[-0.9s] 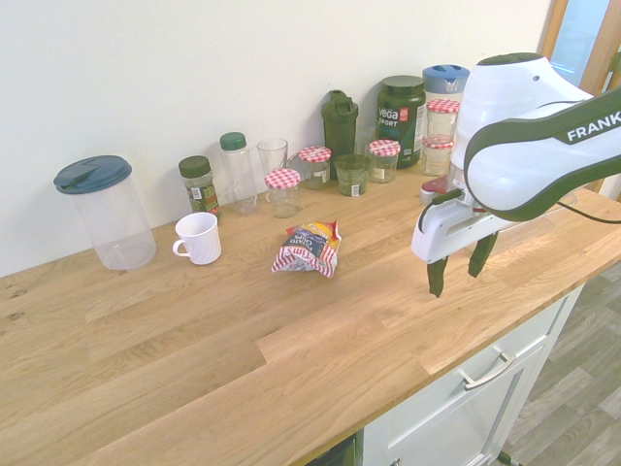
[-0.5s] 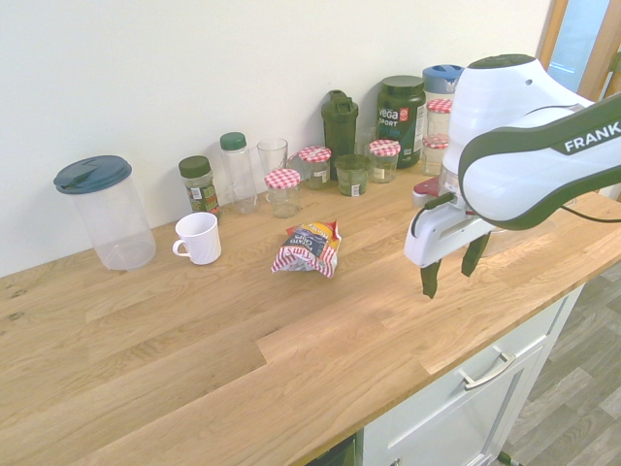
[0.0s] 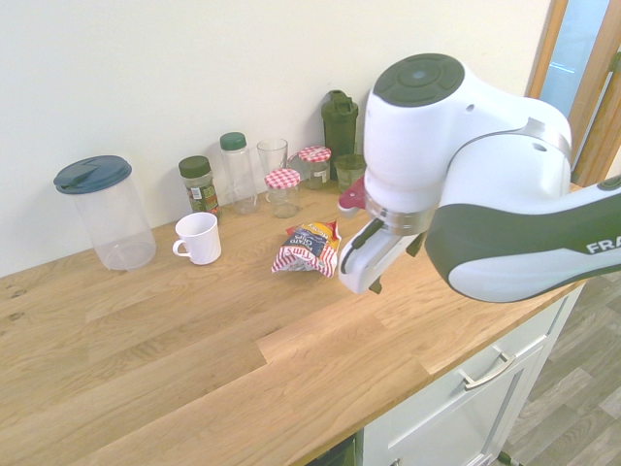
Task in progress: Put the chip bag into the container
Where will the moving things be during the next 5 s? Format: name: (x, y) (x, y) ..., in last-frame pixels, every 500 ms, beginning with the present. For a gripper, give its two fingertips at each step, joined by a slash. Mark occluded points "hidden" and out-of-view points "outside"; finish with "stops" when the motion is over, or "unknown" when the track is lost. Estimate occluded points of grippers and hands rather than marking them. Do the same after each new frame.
potato chip bag: (308, 249) (308, 249) hidden hidden hidden hidden hidden hidden hidden (437, 168) (456, 179)
robot gripper: (377, 292)/(411, 255) (324, 278)/(354, 243) (311, 273)/(341, 238) (304, 270)/(332, 237) (306, 269)/(329, 243) (308, 269)/(325, 249) (328, 256)/(341, 240) (376, 223)/(387, 209) (423, 191)/(434, 179) (457, 179)/(467, 169) (475, 192)/(485, 182)

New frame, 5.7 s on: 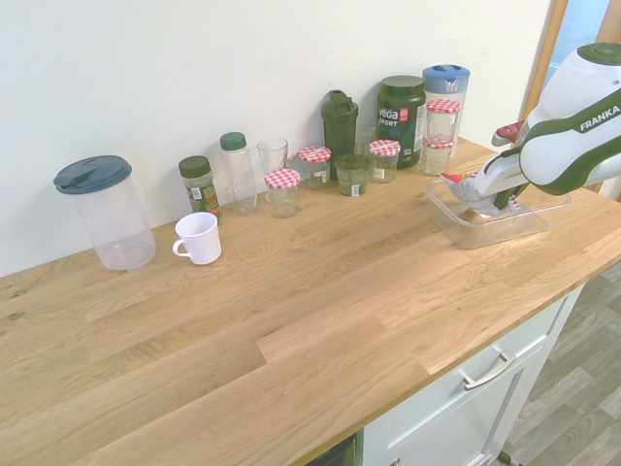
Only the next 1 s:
robot gripper: (499, 208)/(508, 201) (494, 199)/(513, 192) (490, 192)/(517, 183)

